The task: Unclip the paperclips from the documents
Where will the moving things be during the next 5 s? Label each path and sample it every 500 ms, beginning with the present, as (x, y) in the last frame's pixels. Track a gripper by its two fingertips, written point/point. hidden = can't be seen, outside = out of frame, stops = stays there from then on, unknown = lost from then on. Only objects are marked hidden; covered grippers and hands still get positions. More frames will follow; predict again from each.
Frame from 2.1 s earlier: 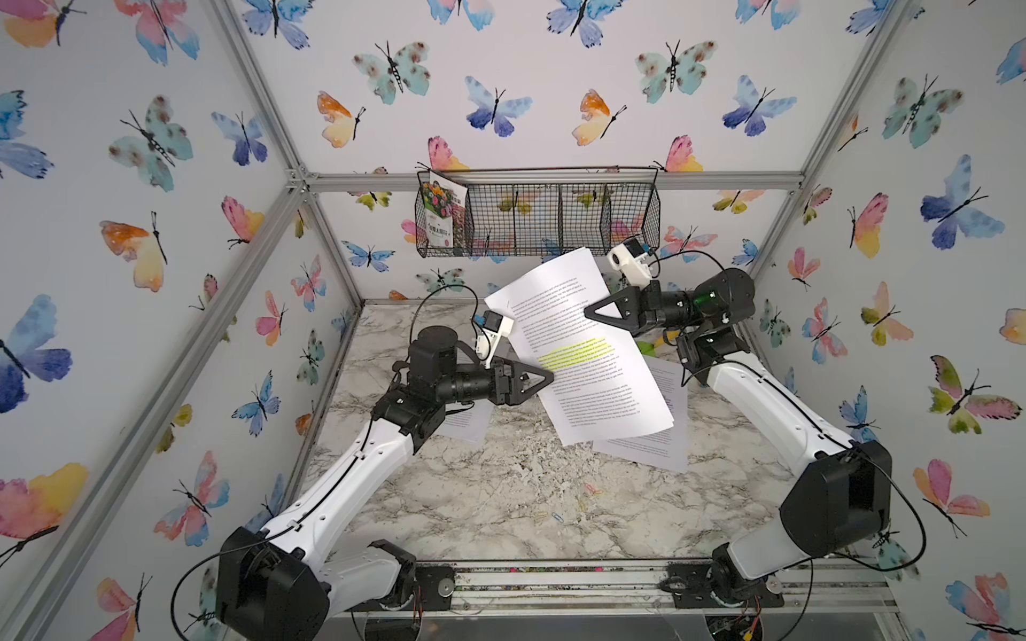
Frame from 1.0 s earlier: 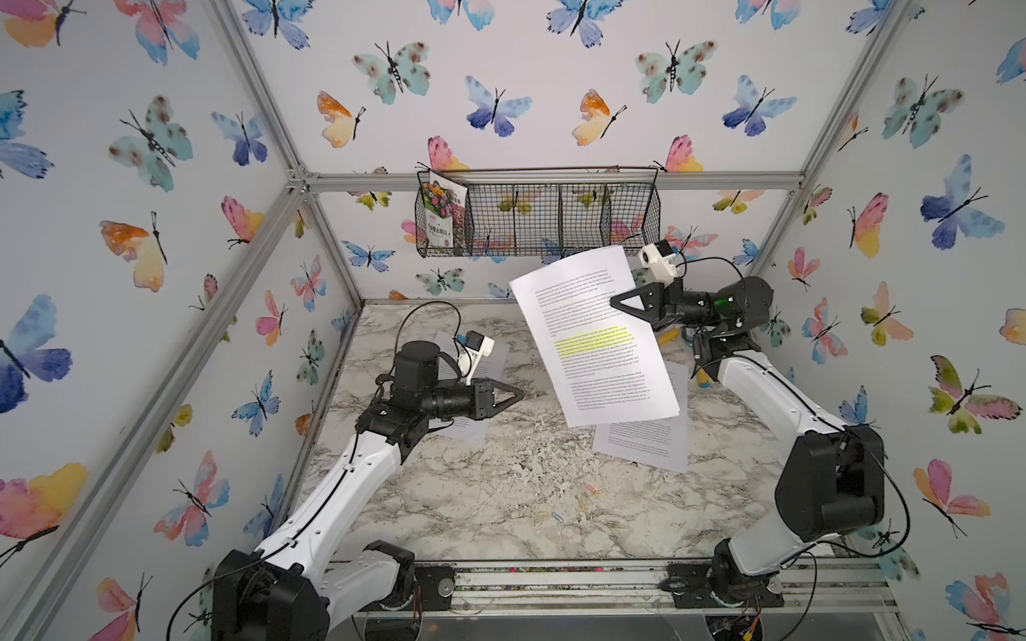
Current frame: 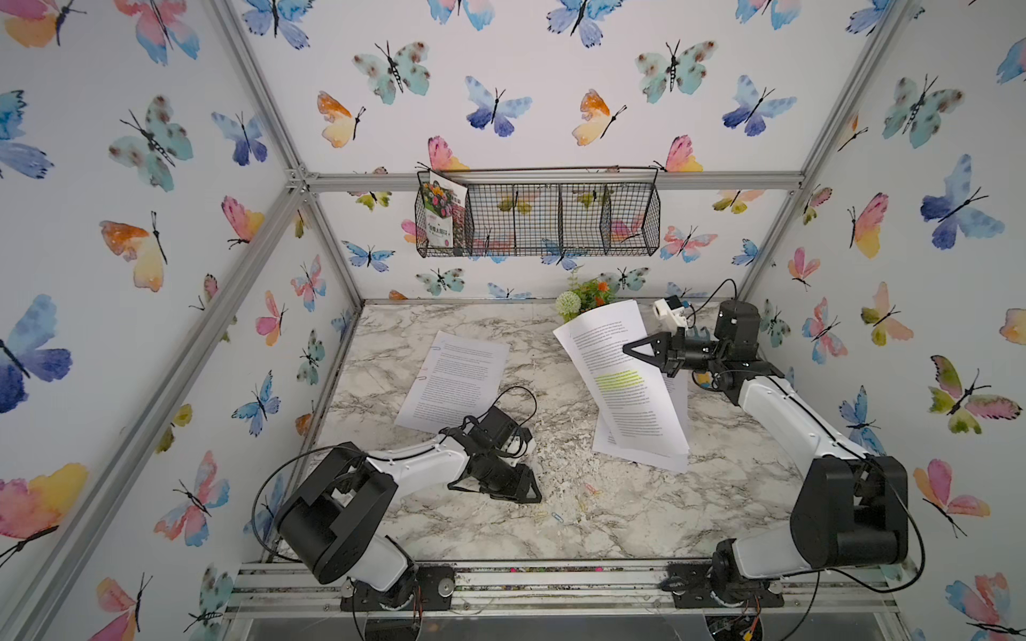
yellow-highlighted document: (624, 381) (600, 380) (556, 375) (566, 384) (567, 391) stops
robot's left gripper: (524, 498)/(540, 500) (521, 478)/(541, 481) (474, 404)/(495, 401) (438, 390)/(461, 384) (385, 394)/(416, 379) (386, 384)/(415, 372) (401, 388)/(427, 375) (417, 391)/(439, 377) (428, 403)/(445, 387) (423, 397)/(437, 382) (430, 393)/(439, 375)
robot's right gripper: (625, 349)/(625, 349) (617, 344)/(617, 344) (554, 342)/(554, 342) (580, 357)/(582, 360) (610, 332)/(628, 343) (527, 393)/(535, 394) (494, 423)/(500, 424) (484, 425)/(490, 426) stops

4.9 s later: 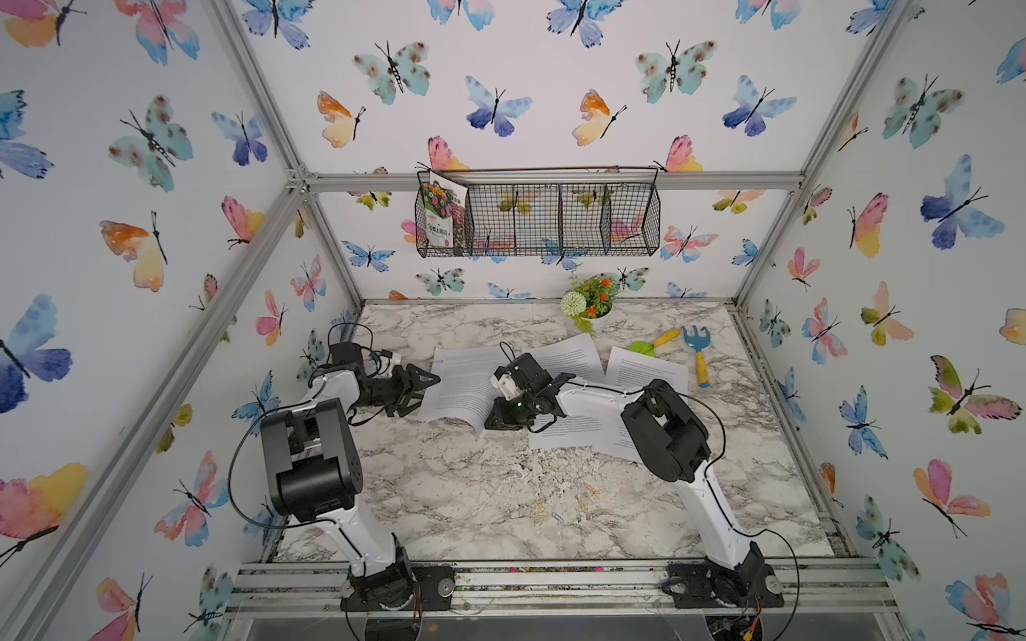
plain printed document: (460, 386) (462, 383) (472, 376) (478, 371) (479, 368) (479, 367) (484, 367) (488, 371) (491, 375) stops
robot's left gripper: (429, 397)/(439, 379) (436, 394)/(442, 380) (437, 381)/(438, 380) (450, 368)/(451, 367) (452, 356)/(453, 354) (453, 353)/(454, 352) (459, 356)/(459, 355) (462, 360)/(462, 358) (468, 370)/(468, 368) (470, 377)/(471, 376) (472, 386)/(472, 385)
robot's right gripper: (485, 427)/(490, 427) (485, 427)/(490, 427) (492, 427)/(499, 427) (507, 416)/(521, 429) (510, 380)/(515, 412) (500, 370)/(500, 410) (497, 368)/(494, 405) (507, 372)/(502, 400) (510, 365)/(504, 385) (521, 357)/(515, 372) (515, 361)/(513, 364)

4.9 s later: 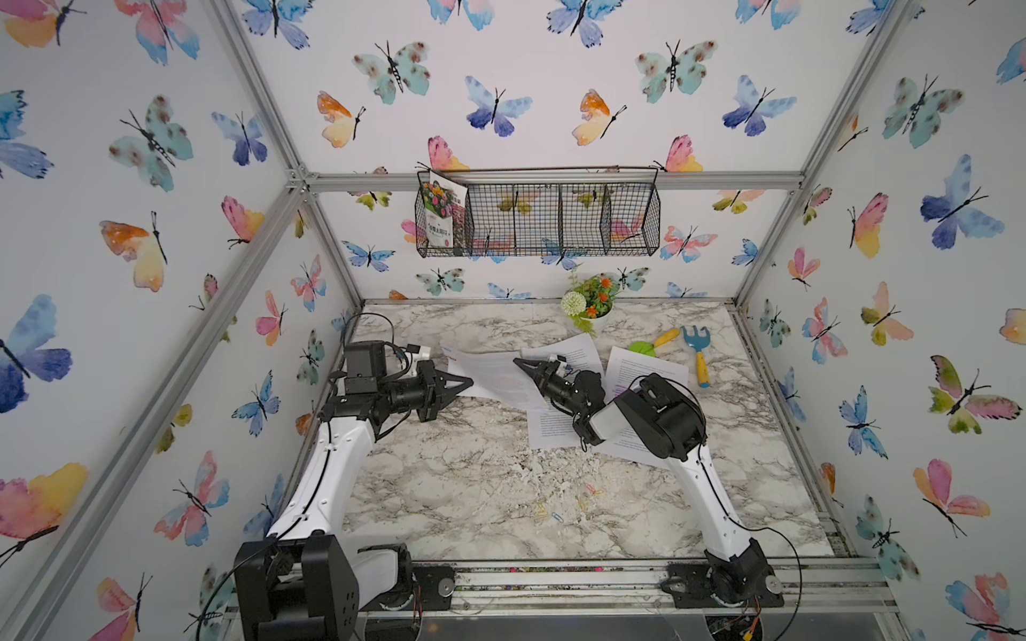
plain printed document: (497, 377) (516, 373) (520, 352) (514, 331) (519, 321) (523, 317) (541, 322) (542, 317) (541, 324) (548, 325) (577, 316)
light pink paperclip: hidden hidden (470, 362) (474, 356) (477, 352) (479, 351) (496, 355) (497, 348) (496, 351) (503, 350) (535, 335)
dark red paperclip: hidden hidden (492, 374) (483, 366) (489, 362) (491, 361) (507, 367) (508, 359) (507, 361) (514, 361) (544, 346)
robot's left gripper: (472, 383)/(472, 382) (464, 408)/(474, 389) (450, 380)/(467, 363) (438, 338)/(459, 331) (445, 327)/(464, 325) (469, 319)/(473, 320) (471, 319)/(471, 319) (475, 323)/(476, 323) (476, 324)/(476, 324) (476, 326)/(477, 325) (480, 332)/(480, 332)
robot's right gripper: (515, 359)/(512, 366) (525, 353)/(525, 354) (518, 305)/(518, 306) (516, 289)/(516, 290) (526, 280)/(526, 281) (532, 281)/(531, 281) (549, 281)/(549, 281) (552, 277)/(551, 277) (553, 284)/(552, 284) (553, 287)/(553, 288) (569, 288)/(569, 289)

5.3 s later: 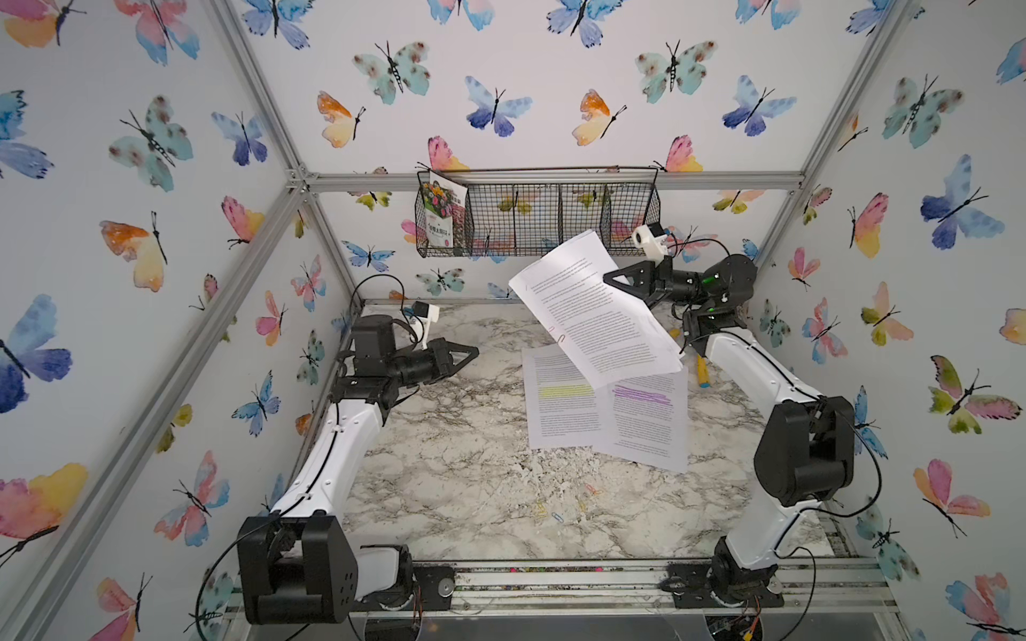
plain printed document: (595, 311) (612, 326) (629, 332) (622, 340) (599, 336) (592, 323) (585, 315) (582, 320) (584, 325) (592, 304) (592, 303)
light pink paperclip: (555, 327) (565, 343) (585, 345) (578, 355) (551, 359) (543, 349) (536, 345) (530, 346) (532, 351) (540, 327) (539, 326)
dark red paperclip: (563, 337) (573, 353) (593, 355) (586, 365) (560, 370) (552, 359) (544, 354) (539, 357) (541, 362) (548, 338) (547, 337)
robot's left gripper: (476, 351)/(477, 351) (515, 461)/(517, 460) (523, 503)/(528, 503) (515, 482)/(536, 484) (517, 361)/(540, 365) (529, 340)/(543, 343) (536, 349)/(546, 351) (525, 342)/(526, 342) (527, 348)/(527, 348) (524, 382)/(525, 382) (522, 350)/(533, 351)
robot's right gripper: (603, 279)/(603, 280) (635, 279)/(634, 280) (635, 301)/(635, 302) (632, 312)/(632, 312) (598, 298)/(597, 298) (592, 277)/(591, 278) (591, 271)/(590, 272) (589, 276)/(589, 276) (590, 275)/(589, 275) (611, 254)/(611, 255) (613, 260)/(612, 260)

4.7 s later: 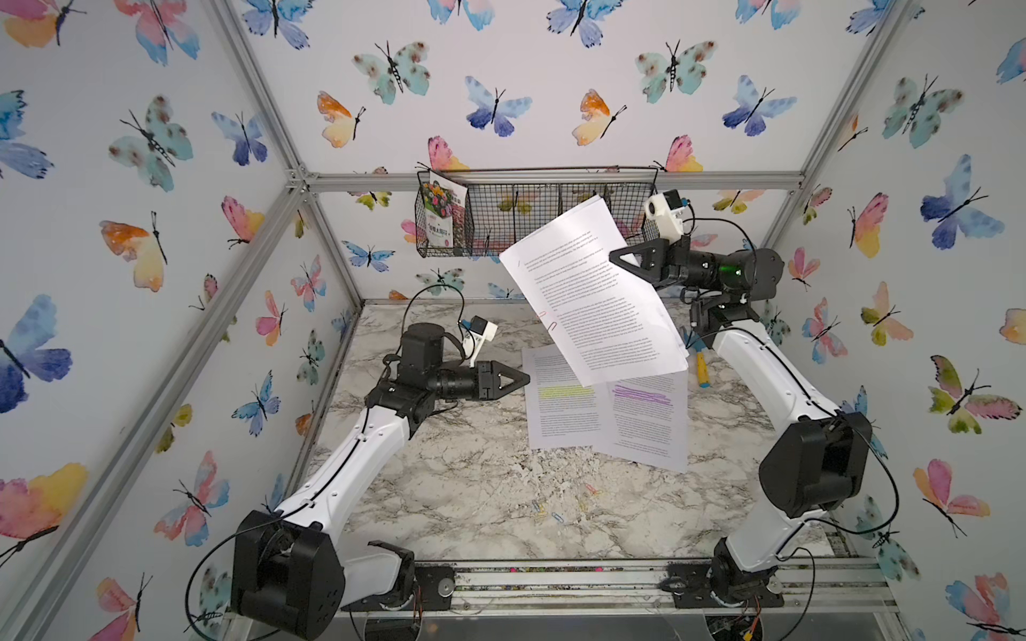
plain printed document: (595, 293) (592, 306) (589, 308) (585, 312) (585, 314) (593, 312) (607, 314) (613, 333) (621, 337) (614, 336) (586, 332)
light pink paperclip: (543, 314) (539, 329) (539, 330) (534, 335) (533, 337) (526, 350) (519, 409) (519, 487) (518, 506) stops
dark red paperclip: (551, 325) (547, 340) (547, 341) (541, 347) (539, 350) (548, 344) (562, 345) (568, 362) (582, 362) (573, 366) (546, 376)
robot's left gripper: (521, 379)/(528, 378) (525, 340)/(534, 342) (528, 337)/(537, 339) (529, 331)/(539, 334) (535, 337)/(536, 337) (528, 341)/(528, 341) (519, 392)/(520, 392) (513, 495)/(514, 494) (505, 502)/(518, 501) (506, 445)/(525, 447) (511, 366)/(533, 372)
robot's right gripper: (611, 257)/(611, 257) (609, 266)/(609, 266) (603, 268)/(602, 268) (595, 272)/(594, 272) (595, 267)/(594, 268) (599, 271)/(598, 272) (624, 276)/(623, 276) (635, 285)/(635, 286) (633, 306)/(632, 306) (627, 298)/(627, 298) (589, 293)/(588, 294)

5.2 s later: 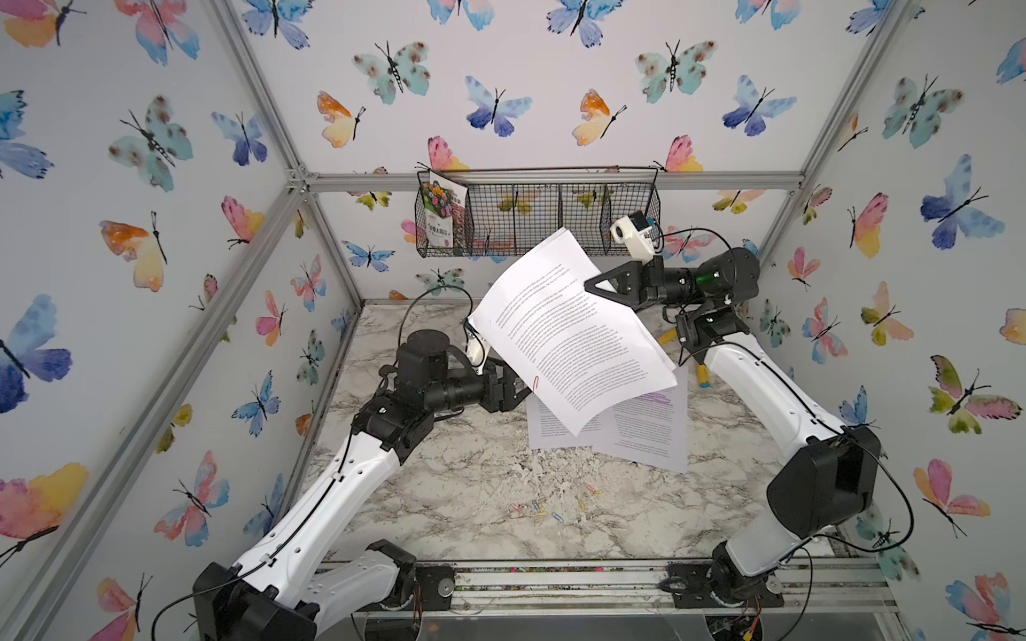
plain printed document: (572, 332) (563, 304) (564, 309) (562, 302) (561, 299) (560, 299) (558, 303) (583, 297) (606, 307) (619, 307) (614, 327)
dark red paperclip: (534, 383) (521, 353) (524, 352) (517, 346) (517, 342) (520, 344) (519, 346) (513, 351) (511, 418) (510, 478) (511, 479)
robot's left gripper: (522, 368)/(540, 377) (515, 388)/(533, 402) (508, 375)/(526, 388) (511, 350)/(527, 361) (506, 340)/(521, 348) (516, 342)/(524, 349) (519, 343)/(520, 343) (509, 348)/(510, 348) (519, 407)/(519, 406) (509, 485)/(510, 484) (500, 490)/(513, 485)
robot's right gripper: (585, 287)/(585, 287) (586, 260)/(585, 260) (582, 267)/(581, 268) (588, 261)/(587, 262) (590, 263)/(589, 264) (588, 264)/(588, 265) (589, 265)/(589, 266) (618, 264)/(617, 264) (624, 279)/(624, 280) (635, 277)/(634, 277) (627, 304)/(627, 305)

